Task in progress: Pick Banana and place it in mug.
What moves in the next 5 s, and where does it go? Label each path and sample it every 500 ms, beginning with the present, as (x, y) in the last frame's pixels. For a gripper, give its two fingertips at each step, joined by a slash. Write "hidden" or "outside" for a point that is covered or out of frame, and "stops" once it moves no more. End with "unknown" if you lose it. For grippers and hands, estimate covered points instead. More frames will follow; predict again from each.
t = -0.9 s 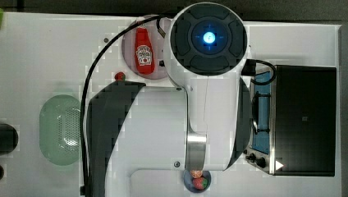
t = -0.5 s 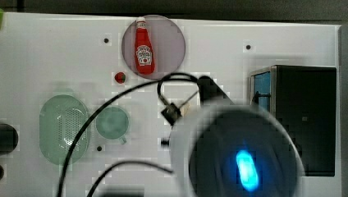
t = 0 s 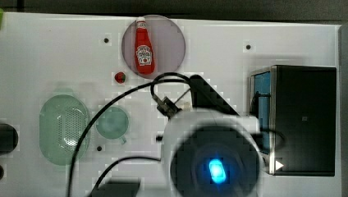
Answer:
gripper: (201, 142)/(173, 112) (196, 134)/(174, 119) (198, 126)/(176, 114) (195, 111)/(175, 101) (189, 126)/(169, 118) (183, 119)/(172, 114) (184, 114)/(174, 110) (193, 125)/(181, 119) (183, 107)/(167, 99) (129, 113)/(116, 104) (102, 132)/(91, 125)

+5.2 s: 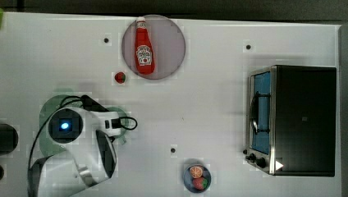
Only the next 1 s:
gripper: (105, 133)/(95, 125) (118, 133)/(101, 117) (121, 130)/(103, 112)

